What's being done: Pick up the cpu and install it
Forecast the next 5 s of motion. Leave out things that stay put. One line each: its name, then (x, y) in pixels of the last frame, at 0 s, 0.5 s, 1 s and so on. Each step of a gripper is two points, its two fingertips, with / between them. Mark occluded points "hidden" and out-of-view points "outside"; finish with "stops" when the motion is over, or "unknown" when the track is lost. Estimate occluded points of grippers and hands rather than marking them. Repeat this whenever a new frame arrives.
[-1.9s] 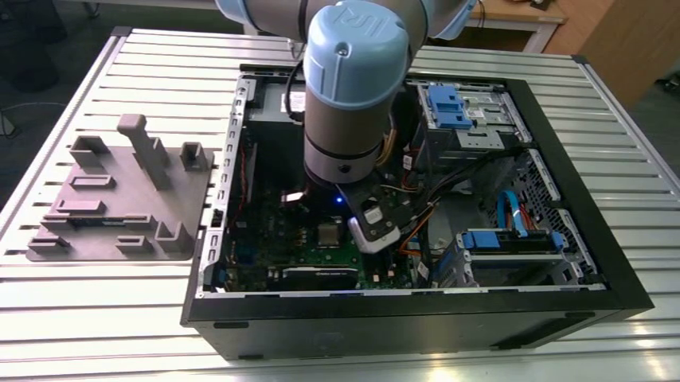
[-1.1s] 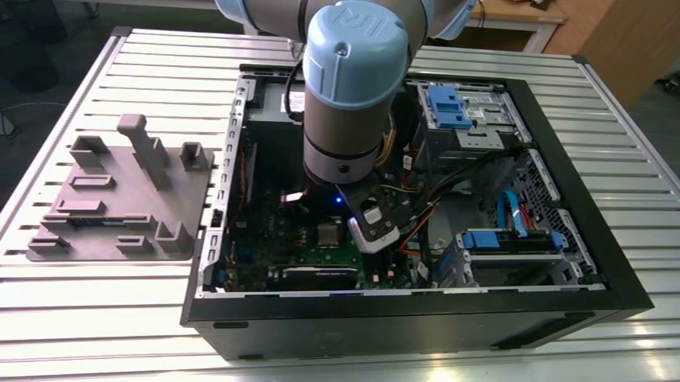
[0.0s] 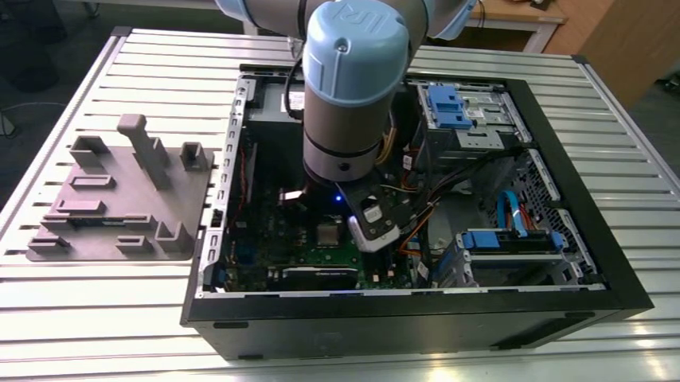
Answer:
gripper: (347, 238)/(318, 239) (347, 235)/(318, 235) (342, 234)/(324, 235) (335, 234)/(331, 234) (333, 234)/(333, 234) (333, 234)/(333, 234) (333, 234)/(333, 234) (333, 234)/(333, 234) (333, 233)/(333, 233) (333, 230)/(333, 230) (334, 223)/(334, 223)

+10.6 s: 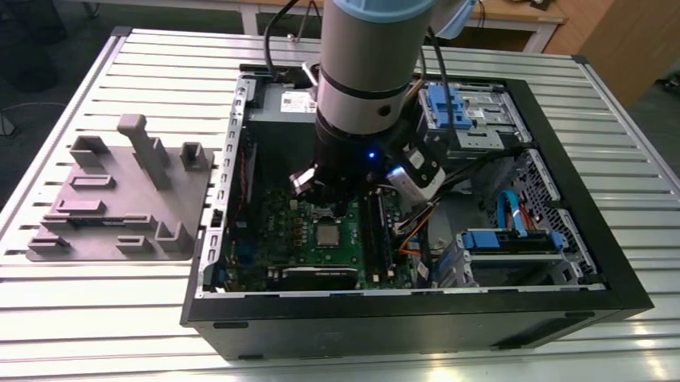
gripper: (342, 215)/(342, 215) (342, 206)/(342, 207) (341, 208)/(340, 208) (343, 209)/(343, 209) (352, 207)/(352, 208) (354, 208)/(354, 208) (353, 208)/(353, 208) (354, 199)/(354, 199) stops

